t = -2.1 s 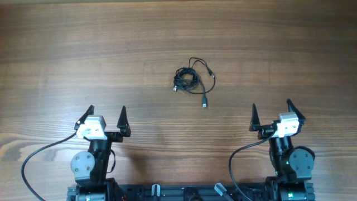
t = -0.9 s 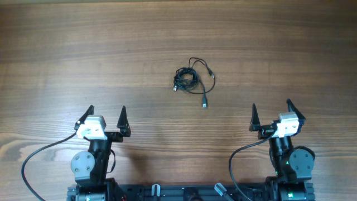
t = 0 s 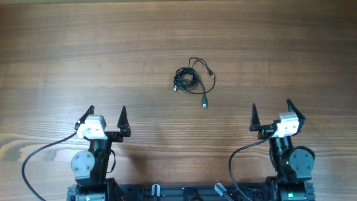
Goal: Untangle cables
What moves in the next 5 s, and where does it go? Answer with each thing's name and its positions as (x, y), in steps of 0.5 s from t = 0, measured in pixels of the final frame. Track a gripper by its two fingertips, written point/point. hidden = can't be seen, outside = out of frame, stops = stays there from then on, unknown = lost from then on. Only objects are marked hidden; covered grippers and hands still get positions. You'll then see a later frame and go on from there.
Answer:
tangled black cables: (191, 79) (191, 79) (191, 79) (191, 79) (189, 80) (179, 87) (169, 93) (165, 101) stops
robot's left gripper: (93, 106)/(123, 107) (90, 104)/(120, 104) (96, 80)/(126, 80) (165, 68)/(192, 75) (173, 73)/(192, 70) (177, 78)/(178, 78) (153, 91)/(157, 87) (138, 100)/(151, 92) (142, 105)/(154, 100) (145, 116)/(156, 109) (151, 114)/(151, 113)

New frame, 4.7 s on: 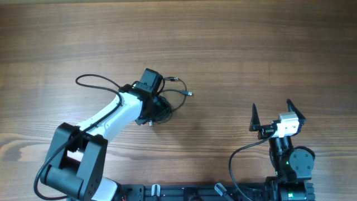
tangled black cables: (165, 102) (167, 99) (168, 92) (168, 93) (170, 96) (172, 99) (174, 101) (174, 99) (175, 97) (186, 98) (186, 98)
robot's left gripper: (147, 116)/(155, 111) (149, 108)/(149, 108) (148, 91)/(148, 91) (148, 91)/(148, 91) (154, 87)/(154, 87) (155, 88)/(155, 88) (162, 95)/(162, 95) (155, 92)/(155, 92) (163, 93)/(163, 93) (178, 95)/(178, 95) (178, 91)/(178, 91)
robot's right gripper: (254, 104)/(286, 100) (254, 104)/(286, 100) (254, 104)/(286, 100) (240, 111)/(253, 107) (236, 98)/(245, 101) (184, 96)/(189, 102) (190, 87)/(191, 90) (191, 87)/(191, 87) (178, 98)/(178, 98) (183, 96)/(183, 96) (179, 96)/(188, 94)

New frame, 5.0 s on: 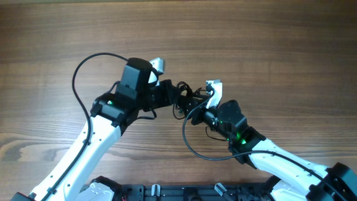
tangled black cables: (186, 98) (177, 99) (167, 99) (167, 95) (165, 93) (175, 97) (184, 98) (186, 96) (181, 96) (175, 97) (183, 103)
robot's left gripper: (178, 91)/(178, 91) (158, 87)/(159, 87) (156, 100)/(156, 100) (165, 106)/(165, 106) (146, 92)/(146, 92) (175, 98)/(175, 98) (168, 99)/(189, 100) (171, 103)/(182, 96) (163, 91)/(164, 91) (169, 98)/(169, 98) (174, 101)/(174, 101)
robot's right gripper: (179, 96)/(188, 94) (187, 107)/(204, 108) (166, 102)/(178, 104) (171, 97)/(178, 100) (175, 97)/(185, 100) (175, 103)/(180, 103) (181, 97)/(182, 98) (182, 96)/(183, 97) (180, 96)/(188, 101) (188, 109)/(190, 99) (188, 100)/(194, 88)

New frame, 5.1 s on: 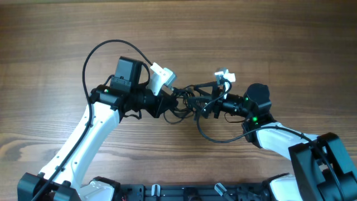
tangled black cables: (185, 104) (187, 112) (187, 110) (187, 108) (185, 107) (183, 101) (180, 97) (178, 95) (175, 93) (178, 94) (183, 97)
robot's left gripper: (176, 103)/(176, 103) (181, 109)/(181, 109) (173, 93)/(173, 93) (180, 99)/(180, 99) (176, 104)/(176, 104) (164, 94)/(164, 94) (174, 94)/(174, 94) (187, 96)/(187, 96) (176, 96)/(176, 96) (158, 89)/(158, 89) (172, 93)/(173, 93)
robot's right gripper: (188, 99)/(194, 88) (183, 101)/(184, 101) (182, 101)/(182, 101) (184, 104)/(184, 103) (193, 86)/(197, 88) (198, 80)/(204, 81) (185, 89)/(187, 93) (189, 86)/(190, 91) (195, 89)/(195, 89) (205, 86)/(208, 87) (186, 98)/(195, 95)

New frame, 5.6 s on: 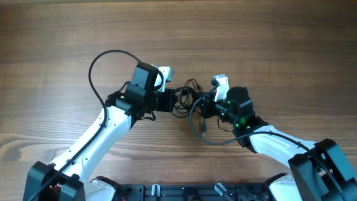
tangled black cables: (188, 100) (176, 91) (164, 93) (162, 95) (161, 96) (161, 97) (161, 97) (161, 97) (161, 97) (162, 97) (173, 83)
robot's left gripper: (174, 99)/(174, 99) (140, 93)/(141, 92) (138, 102)/(162, 93) (142, 103)/(153, 94) (149, 97)/(155, 91) (165, 93)/(169, 79) (162, 92)/(163, 86) (167, 78)/(170, 75) (155, 87)/(156, 75) (157, 91)/(156, 83) (169, 73)/(169, 73)
robot's right gripper: (196, 95)/(197, 95) (218, 93)/(224, 96) (216, 92)/(226, 100) stops

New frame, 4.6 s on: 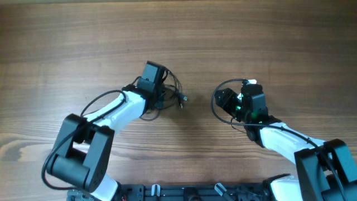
tangled black cables: (162, 97) (175, 85) (183, 95) (195, 94) (215, 85) (204, 98) (190, 106) (189, 106) (188, 106) (183, 100) (177, 92)
robot's left gripper: (157, 93)/(156, 86) (175, 72)/(175, 72) (179, 78)/(179, 78) (191, 87)/(191, 87) (106, 71)/(106, 71) (135, 83)/(144, 73) (177, 81)/(183, 81) (174, 92)/(180, 94) (178, 99)/(185, 99) (169, 105)/(169, 105) (121, 87)/(122, 87)
robot's right gripper: (216, 93)/(225, 100) (216, 92)/(225, 100) (210, 88)/(219, 88) (191, 88)/(192, 88) (240, 77)/(241, 78) (217, 84)/(218, 84) (202, 97)/(202, 96) (201, 92)/(201, 92) (201, 92)/(201, 92) (199, 92)/(199, 92) (230, 84)/(232, 88)

